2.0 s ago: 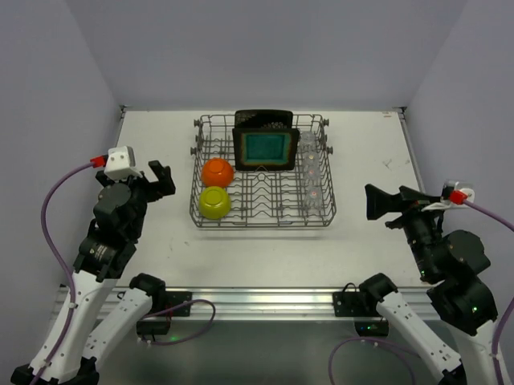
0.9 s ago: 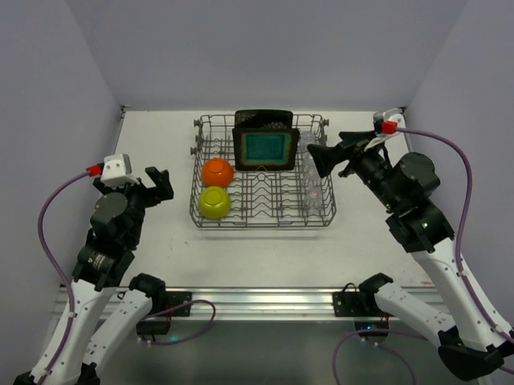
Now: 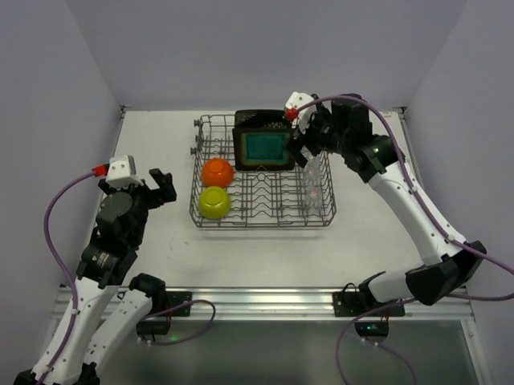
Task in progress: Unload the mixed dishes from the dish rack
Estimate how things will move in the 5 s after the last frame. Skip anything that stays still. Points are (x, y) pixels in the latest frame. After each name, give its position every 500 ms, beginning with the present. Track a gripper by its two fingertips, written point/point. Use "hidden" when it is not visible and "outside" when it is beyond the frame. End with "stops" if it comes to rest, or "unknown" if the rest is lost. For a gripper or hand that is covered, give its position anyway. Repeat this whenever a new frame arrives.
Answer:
robot's right gripper: (286, 150)/(303, 122) (268, 132)/(277, 104) (263, 141)/(267, 115) (266, 141)/(267, 121) (265, 137)/(265, 132) (265, 138)/(265, 134) (265, 137)/(265, 134) (263, 138)/(263, 135) (265, 131)/(264, 129) (267, 130)/(267, 127) (271, 132)/(272, 129)

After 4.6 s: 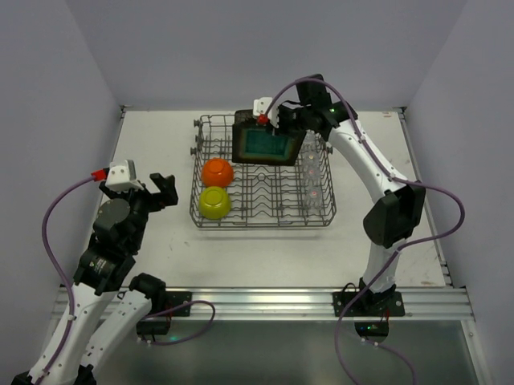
square teal plate with dark rim: (267, 144) (268, 152) (269, 159) (276, 163) (275, 166) (270, 170) (263, 169) (243, 162) (179, 131) (148, 134) (146, 150)
robot's left gripper: (140, 180)/(172, 175) (138, 180)/(171, 175) (155, 174)/(185, 172) (232, 170)/(245, 174) (247, 171)/(251, 176) (248, 172)/(248, 172) (242, 176)/(243, 176) (226, 174)/(226, 174) (164, 145)/(165, 144) (138, 146)/(138, 146) (139, 165)/(139, 164)
robot's right gripper: (268, 131)/(268, 128) (273, 134)/(274, 132) (289, 148)/(291, 148) (304, 159)/(305, 159) (296, 160)/(297, 160) (294, 160)/(295, 160) (295, 156)/(297, 154) (307, 145)/(318, 143) (330, 148)/(351, 147) (331, 155)/(352, 152) (330, 160)/(351, 156)

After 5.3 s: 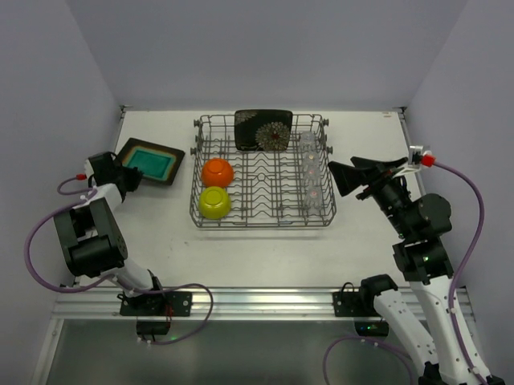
robot's left gripper: (140, 173)/(140, 173) (143, 180)/(143, 177) (143, 189)/(144, 174) (143, 195)/(145, 174) (126, 180)/(133, 155) (132, 177)/(157, 163) (131, 190)/(162, 179) (126, 192)/(157, 180) (129, 192)/(160, 182) stops
robot's right gripper: (331, 161)/(352, 157) (330, 161)/(351, 157) (330, 161)/(351, 157) (329, 161)/(350, 157) (318, 151)/(341, 151) (310, 129)/(336, 122) (286, 121)/(308, 95) (277, 112)/(287, 83) (263, 120)/(268, 92) (259, 116)/(262, 93) (261, 119)/(262, 108)

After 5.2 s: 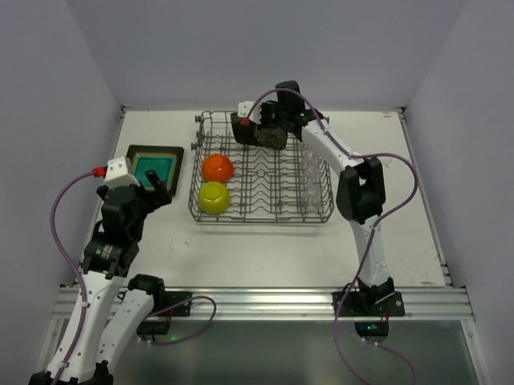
square black floral plate: (260, 131) (259, 129) (261, 129) (266, 126) (269, 118) (285, 112) (283, 140) (281, 167) stops
robot's left gripper: (132, 192)/(163, 183) (132, 192)/(163, 182) (132, 192)/(162, 182) (132, 192)/(163, 182) (132, 192)/(163, 183) (158, 177)/(186, 173) (231, 165)/(243, 171) (254, 167)/(259, 171) (256, 163)/(258, 164) (254, 160)/(257, 159) (250, 162)/(253, 162)
robot's right gripper: (257, 117)/(257, 115) (255, 118)/(255, 116) (258, 117)/(258, 115) (262, 113)/(262, 111) (268, 103)/(269, 101) (306, 102)/(308, 101) (307, 158)/(308, 158) (305, 157)/(306, 157) (306, 157)/(307, 157) (304, 157)/(305, 157) (299, 157)/(300, 157)

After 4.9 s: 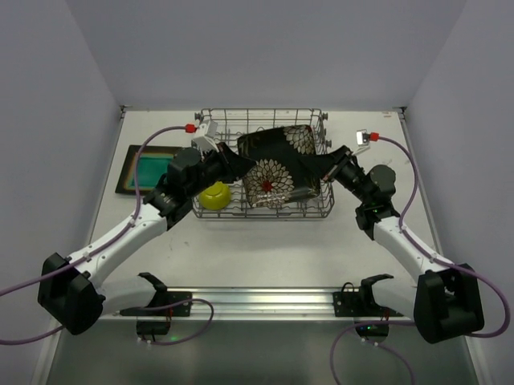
square black floral plate: (279, 166) (261, 162) (242, 158) (221, 154) (147, 141) (146, 153) (147, 163) (149, 167) stops
robot's left gripper: (251, 162)/(254, 162) (240, 164)/(242, 164) (232, 171)/(234, 170) (198, 159)/(199, 158) (131, 157)/(131, 155) (130, 182)/(130, 180) (131, 184)/(131, 182) (132, 184)/(132, 181) (133, 188)/(133, 175) (133, 188)/(134, 172) (132, 191)/(135, 169)
robot's right gripper: (299, 157)/(301, 157) (293, 155)/(295, 156) (294, 147)/(300, 151) (304, 143)/(316, 150) (315, 152)/(328, 156) (321, 156)/(338, 159) (323, 157)/(341, 160) stops

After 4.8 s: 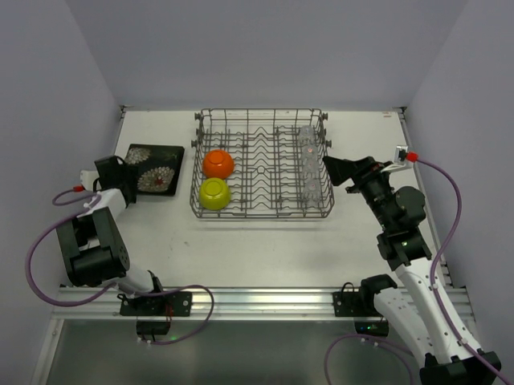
robot's left gripper: (133, 191)/(135, 170) (134, 192)/(137, 167) (135, 191)/(139, 166) (138, 191)/(143, 165) (126, 187)/(133, 161) (127, 167)/(144, 145) (126, 184)/(152, 168) (129, 197)/(156, 182) (131, 196)/(158, 182) stops
robot's right gripper: (326, 157)/(343, 159) (326, 157)/(344, 159) (328, 156)/(345, 159) (328, 156)/(346, 159) (324, 156)/(342, 159) (282, 158)/(301, 161) (239, 150)/(261, 155) (225, 179)/(247, 185) (218, 161)/(240, 167) (219, 153)/(241, 159) (219, 154)/(239, 161)

